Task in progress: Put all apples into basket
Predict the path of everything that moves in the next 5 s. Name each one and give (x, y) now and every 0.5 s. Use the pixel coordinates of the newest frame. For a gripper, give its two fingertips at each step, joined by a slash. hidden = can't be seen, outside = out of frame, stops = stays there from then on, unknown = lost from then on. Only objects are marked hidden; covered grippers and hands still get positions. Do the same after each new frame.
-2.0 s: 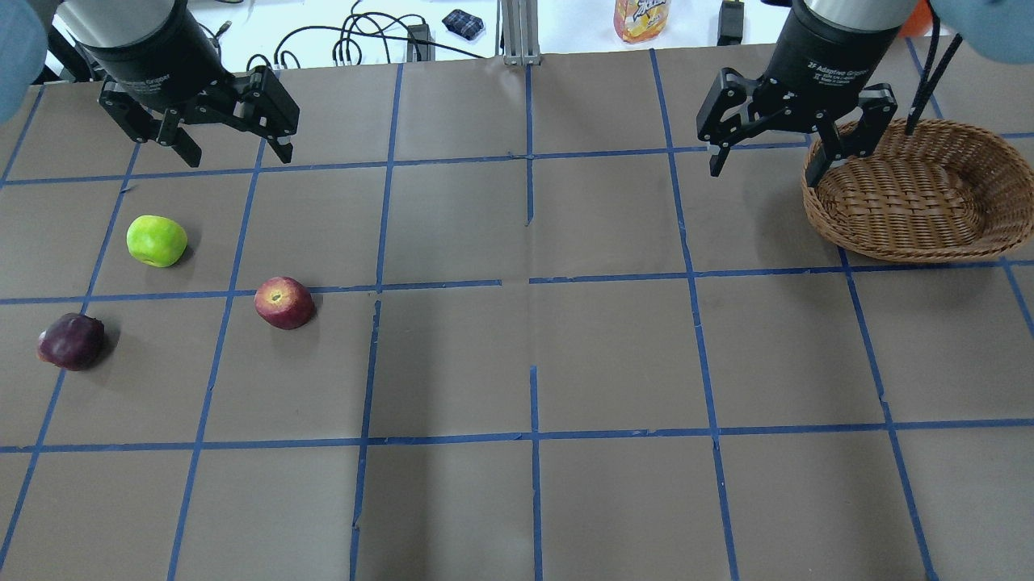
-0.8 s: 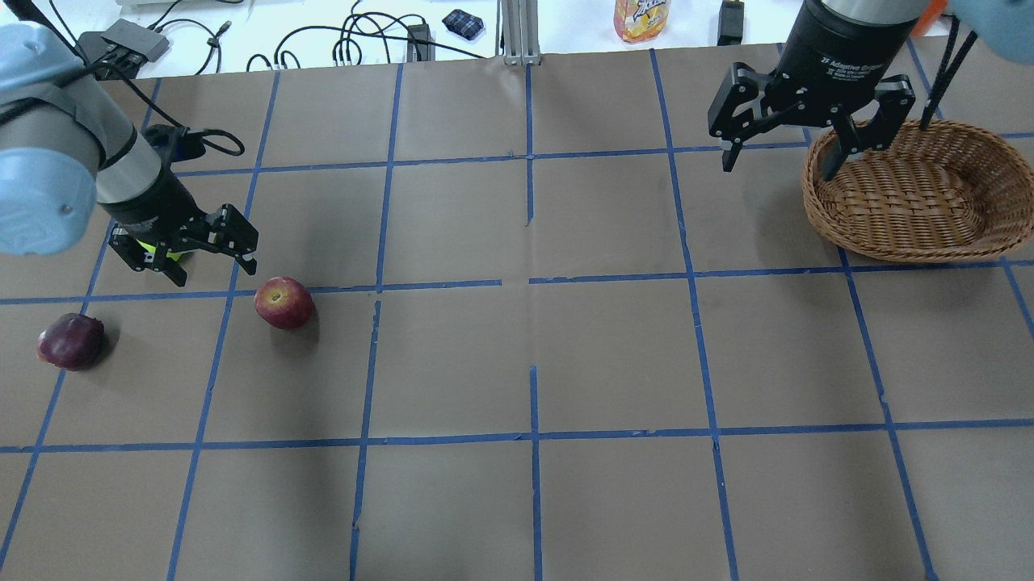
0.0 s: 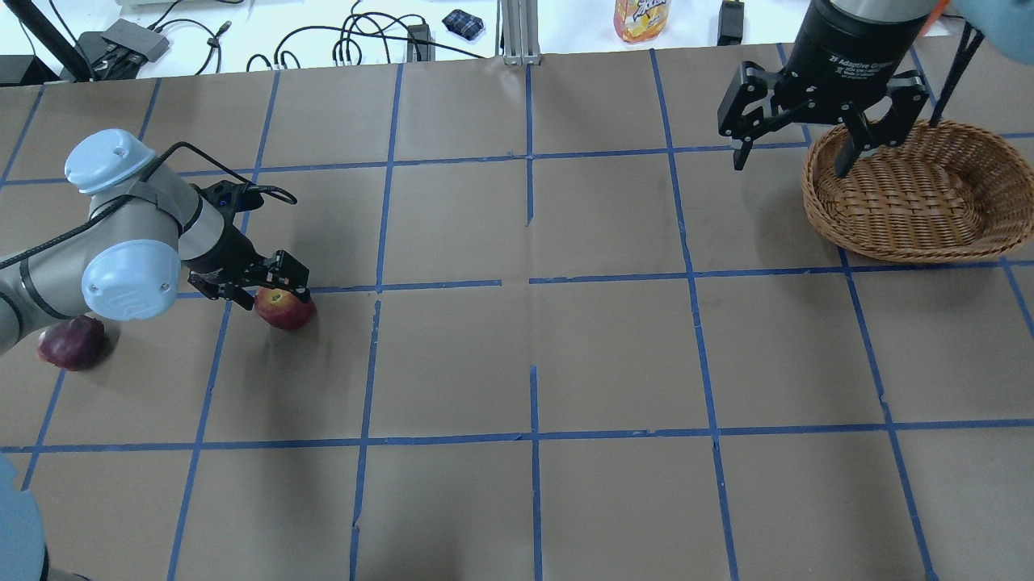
red apple: (284, 302) (303, 292) (401, 269) (490, 257) (517, 272) stops
robot's left gripper: (253, 304)/(305, 298) (267, 286)/(308, 281) (355, 258)/(398, 249) (469, 256)/(512, 243) (480, 249)/(535, 232) (298, 196)/(355, 188) (25, 258)/(81, 268) (3, 299)/(50, 312) (41, 319)/(82, 331) (61, 329)/(101, 340) (70, 339)/(110, 348)
robot's right gripper: (740, 164)/(833, 171) (741, 164)/(834, 171) (740, 164)/(833, 171) (739, 170)/(831, 177) (730, 192)/(818, 199) (712, 168)/(793, 176) (625, 169)/(694, 182) (548, 201)/(610, 210) (516, 226)/(573, 239) (503, 249)/(558, 261) (501, 264)/(554, 276)

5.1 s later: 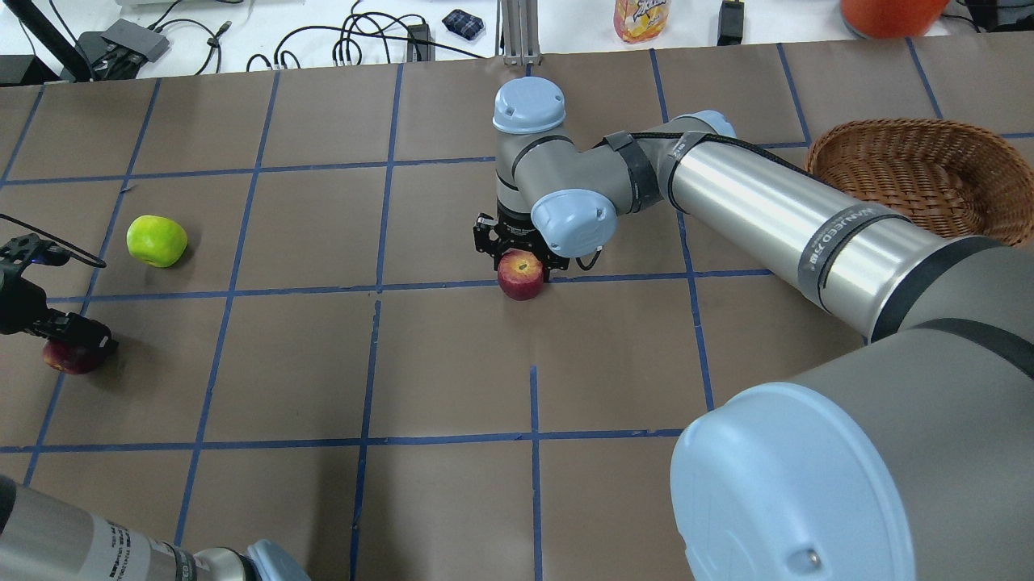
red apple: (520, 273) (549, 235) (717, 194) (876, 171) (924, 178) (916, 189) (914, 190) (914, 190) (914, 190) hidden (914, 190)
dark purple-red apple: (76, 347) (55, 335) (168, 282) (344, 242) (480, 265) (519, 270) (519, 265) (530, 265) stops
robot's left gripper: (73, 342)/(111, 348) (56, 329)/(93, 336) (120, 274)/(162, 280) (341, 234)/(388, 230) (461, 266)/(507, 260) (496, 271)/(546, 264) (460, 228)/(516, 220) (267, 185)/(327, 184) (121, 207)/(174, 214) (94, 234)/(140, 242) (115, 238)/(160, 245)
robot's right gripper: (500, 266)/(548, 277) (525, 230)/(571, 242) (698, 175)/(751, 183) (857, 171)/(909, 168) (899, 181)/(945, 174) (889, 191)/(934, 185) (890, 186)/(947, 178) (812, 157)/(877, 153) (613, 188)/(677, 192) (525, 218)/(583, 222) (509, 237)/(565, 242)

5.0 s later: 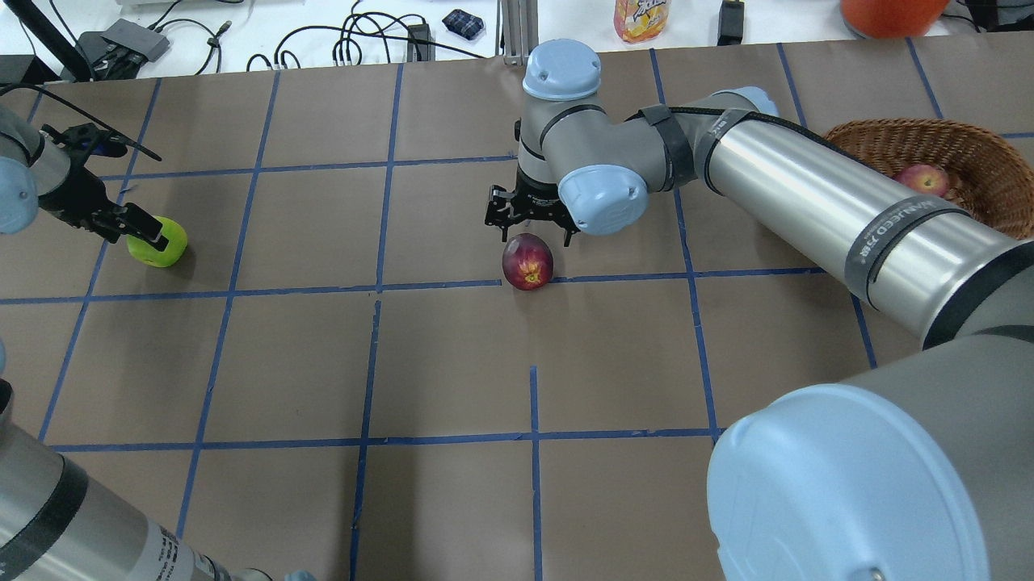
dark purple-red apple: (528, 261) (527, 262) (539, 248) (635, 200) (843, 162) (968, 163) (993, 180) (988, 193) stops
green apple: (157, 240) (163, 239) (175, 223) (238, 197) (404, 191) (511, 217) (515, 243) stops
robot's left gripper: (116, 238)/(161, 245) (139, 246)/(182, 247) (143, 228)/(184, 229) (200, 207)/(245, 204) (394, 188)/(443, 171) (494, 229)/(545, 217) (494, 247)/(544, 238) (479, 241)/(536, 229) (388, 203)/(452, 189) (230, 222)/(314, 214) (184, 210)/(270, 196)
robot's right gripper: (509, 237)/(565, 242) (502, 256)/(556, 262) (502, 259)/(550, 264) (595, 200)/(648, 205) (824, 162)/(882, 162) (937, 161)/(992, 152) (958, 183)/(1010, 174) (965, 181)/(1026, 171) (947, 147)/(1012, 133) (775, 134)/(843, 123) (602, 160)/(665, 161)

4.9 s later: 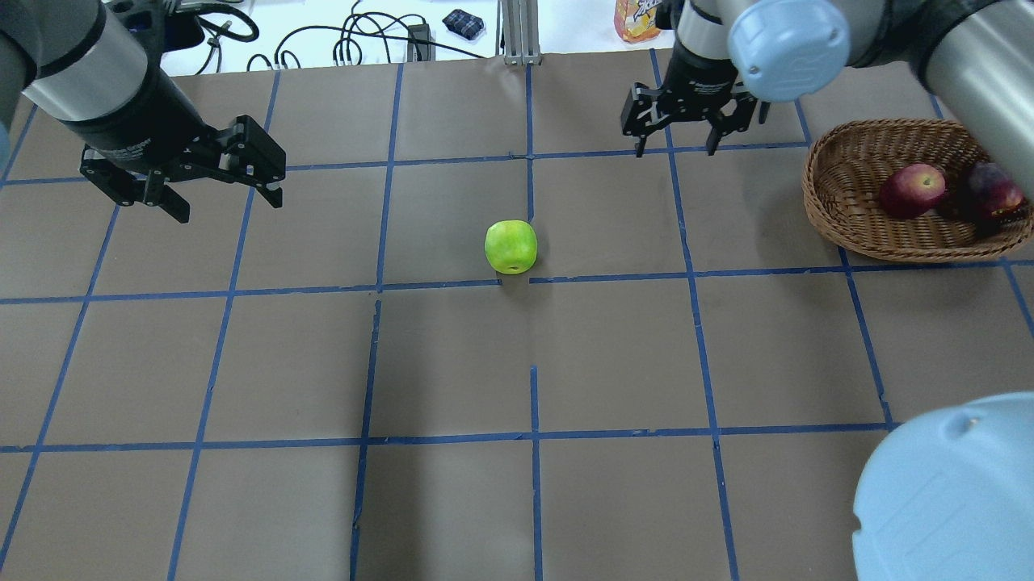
green apple: (511, 247) (509, 247) (507, 248) (504, 249) (517, 244) (605, 211) (794, 171) (882, 164) (880, 177) (866, 189) (868, 189)
robot's left gripper: (191, 214)/(276, 201) (178, 207)/(262, 200) (178, 210)/(262, 206) stops
robot's right gripper: (640, 152)/(706, 151) (513, 178)/(572, 186) (482, 219)/(538, 227) (477, 243)/(532, 252) (481, 250)/(530, 256) (580, 213)/(634, 215) (785, 170)/(845, 165) (860, 171)/(916, 160) (856, 181)/(909, 172) (859, 167)/(922, 158) (823, 141)/(895, 137)

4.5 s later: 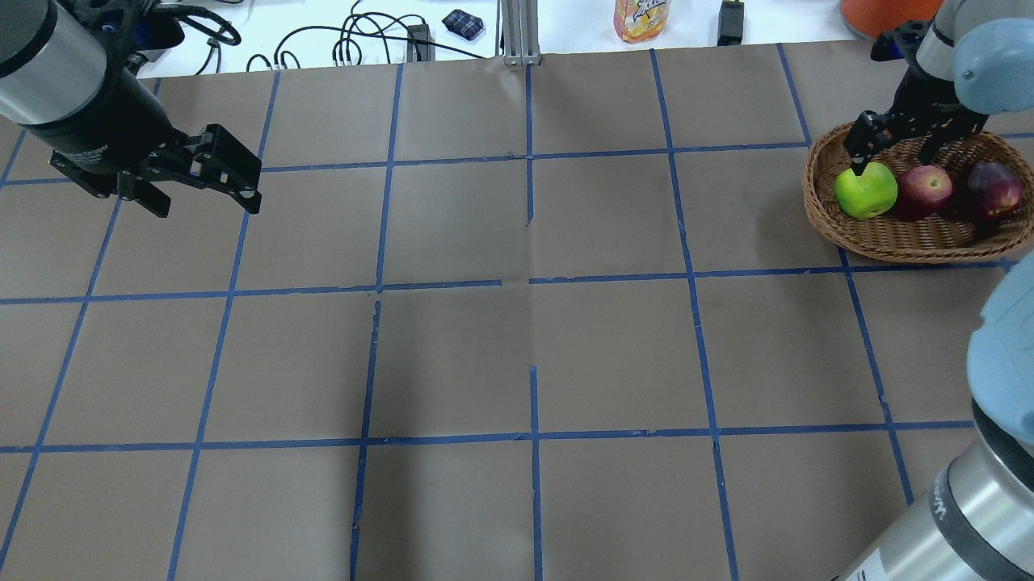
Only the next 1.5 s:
robot's right gripper: (859, 169)/(921, 160) (827, 141)/(898, 136) (758, 155)/(842, 156) (734, 176)/(821, 180)

